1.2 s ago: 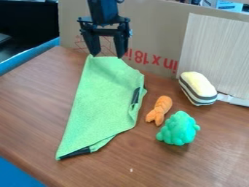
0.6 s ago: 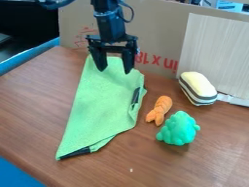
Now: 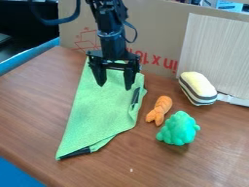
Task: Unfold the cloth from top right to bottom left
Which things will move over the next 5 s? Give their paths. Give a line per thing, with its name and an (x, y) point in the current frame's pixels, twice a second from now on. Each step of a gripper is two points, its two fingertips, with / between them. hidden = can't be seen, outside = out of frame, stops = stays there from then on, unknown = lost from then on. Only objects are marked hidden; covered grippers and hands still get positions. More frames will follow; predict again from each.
green cloth: (103, 104) (103, 104) (103, 104) (103, 104) (104, 104) (104, 104) (104, 103) (102, 102) (94, 100) (86, 100) (78, 100)
black robot gripper: (101, 86)/(128, 90) (108, 90)/(135, 94) (115, 96)/(142, 100) (124, 100)/(145, 103) (127, 99)/(140, 100) (123, 96)/(129, 96) (94, 89)/(100, 89) (70, 89)/(76, 88) (51, 85)/(57, 84) (32, 85)/(38, 85) (14, 83)/(20, 83)

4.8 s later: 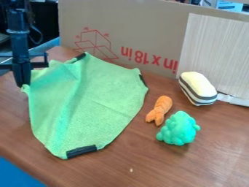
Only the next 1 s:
green cloth: (82, 101) (72, 100) (63, 100)
black robot gripper: (21, 87)/(27, 87) (4, 77)/(11, 76) (0, 72)/(1, 73)

